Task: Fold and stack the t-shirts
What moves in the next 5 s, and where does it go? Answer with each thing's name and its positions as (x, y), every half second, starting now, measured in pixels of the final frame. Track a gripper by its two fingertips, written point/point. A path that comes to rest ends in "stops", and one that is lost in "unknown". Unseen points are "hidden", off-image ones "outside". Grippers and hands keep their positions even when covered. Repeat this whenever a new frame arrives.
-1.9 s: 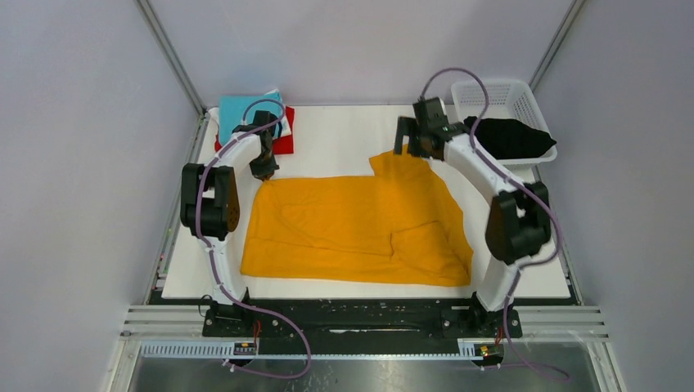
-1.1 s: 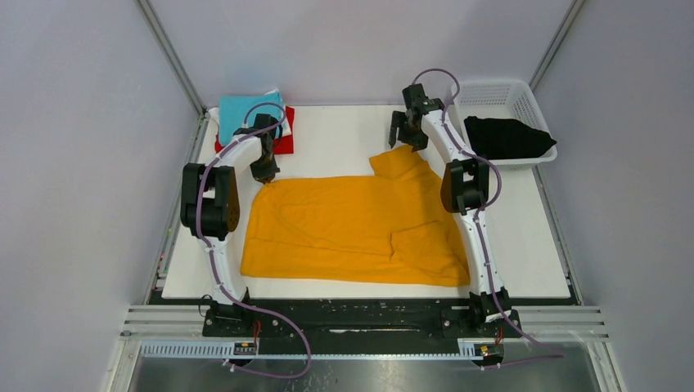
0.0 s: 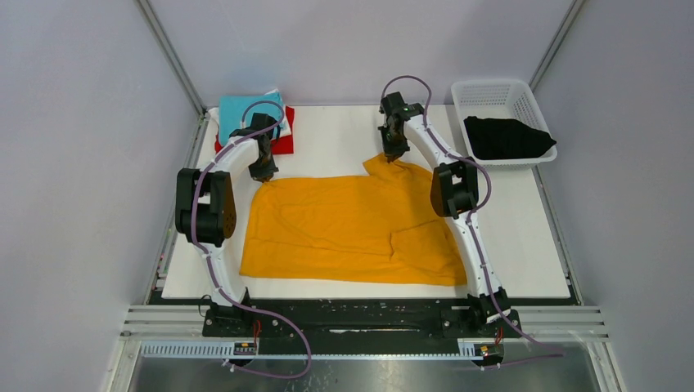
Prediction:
orange t-shirt: (360, 225) (360, 222) (358, 237) (355, 239) (355, 245) (356, 245) (356, 246) (356, 245) (356, 245) (356, 235) (362, 210)
robot's left gripper: (263, 181)/(264, 180) (259, 178)/(261, 178) (261, 197)/(262, 196) (258, 188)/(259, 188) (255, 209)/(257, 208) (231, 215)/(259, 196) (264, 226)/(290, 210) (264, 227)/(290, 212) (261, 227)/(288, 212) (266, 226)/(290, 209) (308, 236)/(331, 221)
robot's right gripper: (390, 160)/(390, 160) (409, 147)/(409, 147) (418, 188)/(418, 188) (426, 218)/(426, 218) (422, 235)/(424, 235) (408, 275)/(437, 271) (386, 230)/(416, 225) (384, 284)/(411, 274) (390, 286)/(418, 276) (398, 246)/(425, 256) (387, 171)/(408, 184)

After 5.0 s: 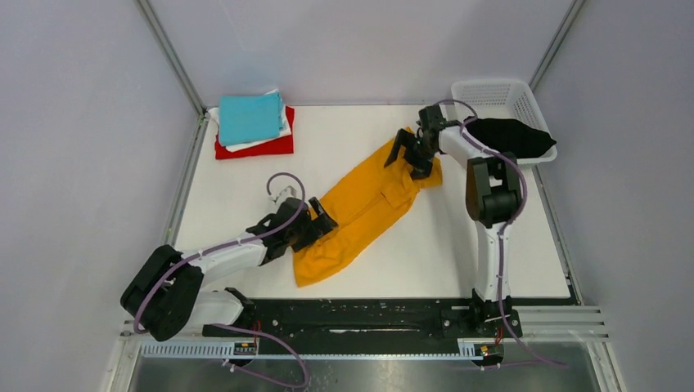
orange t-shirt: (363, 207) (380, 211) (381, 212) (381, 212) (381, 212) (381, 212) (381, 212) (379, 199) (377, 182) stops
robot's left gripper: (313, 239)/(336, 224) (369, 273)/(397, 268) (335, 274)/(365, 276) (340, 298)/(347, 300) (338, 302)/(343, 302) (340, 300)/(347, 301) (346, 295)/(347, 296) (351, 257)/(352, 257) (353, 197)/(354, 197) (338, 184)/(352, 180) (328, 210)/(351, 205)
robot's right gripper: (385, 166)/(407, 178) (372, 138)/(391, 150) (395, 125)/(420, 135) (412, 266)/(436, 270) (412, 300)/(429, 303) (407, 300)/(417, 302) (409, 299)/(411, 300) (402, 271)/(403, 272) (400, 203)/(401, 204) (394, 171)/(408, 179) (404, 205)/(421, 213)

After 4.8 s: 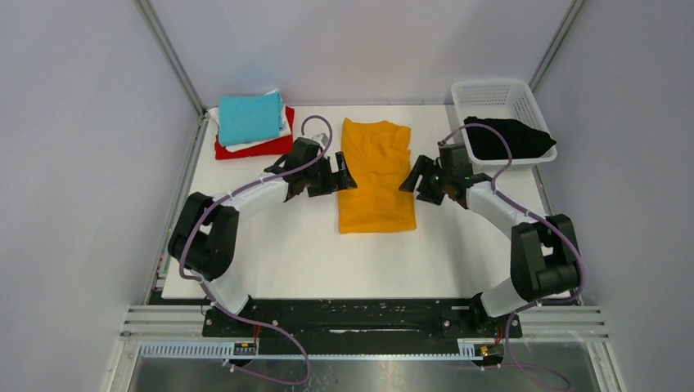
orange t-shirt: (376, 177) (376, 177) (376, 178) (376, 186) (378, 201) (382, 212) (384, 206) (379, 189) (371, 171) (370, 170) (376, 171)
robot's left gripper: (332, 191)/(356, 185) (329, 230)/(350, 226) (337, 232)/(352, 230) (347, 234)/(348, 234) (344, 248)/(345, 248) (351, 212)/(352, 212) (348, 189)/(349, 189) (349, 163)/(350, 163) (328, 150)/(337, 145) (316, 159)/(339, 148) (343, 161)/(352, 158)
robot's right gripper: (400, 188)/(417, 196) (406, 215)/(421, 222) (408, 229)/(408, 229) (405, 233)/(405, 233) (413, 257)/(413, 257) (426, 236)/(426, 236) (424, 204)/(424, 204) (419, 169)/(419, 169) (394, 132)/(403, 138) (399, 150)/(420, 162) (416, 188)/(440, 200)

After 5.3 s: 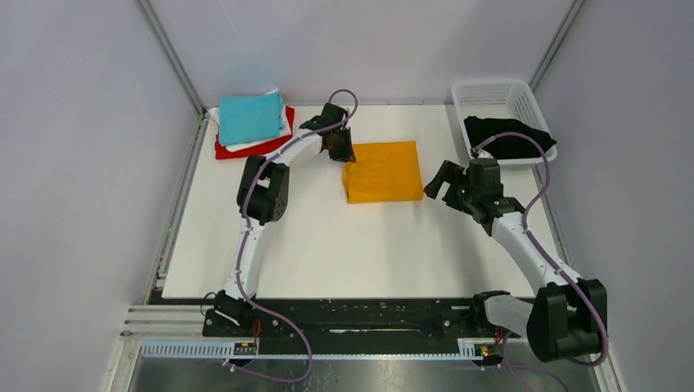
orange t-shirt: (383, 172) (331, 147) (306, 141) (285, 118) (276, 103) (262, 93) (253, 101) (250, 109) stops
robot's left gripper: (352, 160)/(353, 160) (321, 123)/(322, 123) (291, 116)/(293, 116) (270, 87)/(272, 87) (265, 73)/(267, 74) (240, 63)/(242, 63) (219, 77)/(221, 77) (208, 68)/(239, 65) (254, 66)/(283, 60) (280, 121)/(301, 110) (294, 130)/(316, 122)
robot's right gripper: (425, 189)/(450, 199) (431, 194)/(457, 203) (434, 193)/(461, 203) (437, 193)/(464, 204) (437, 193)/(464, 204) (437, 196)/(464, 207) (438, 200)/(465, 211) (440, 199)/(468, 210) (449, 206)/(477, 217) stops

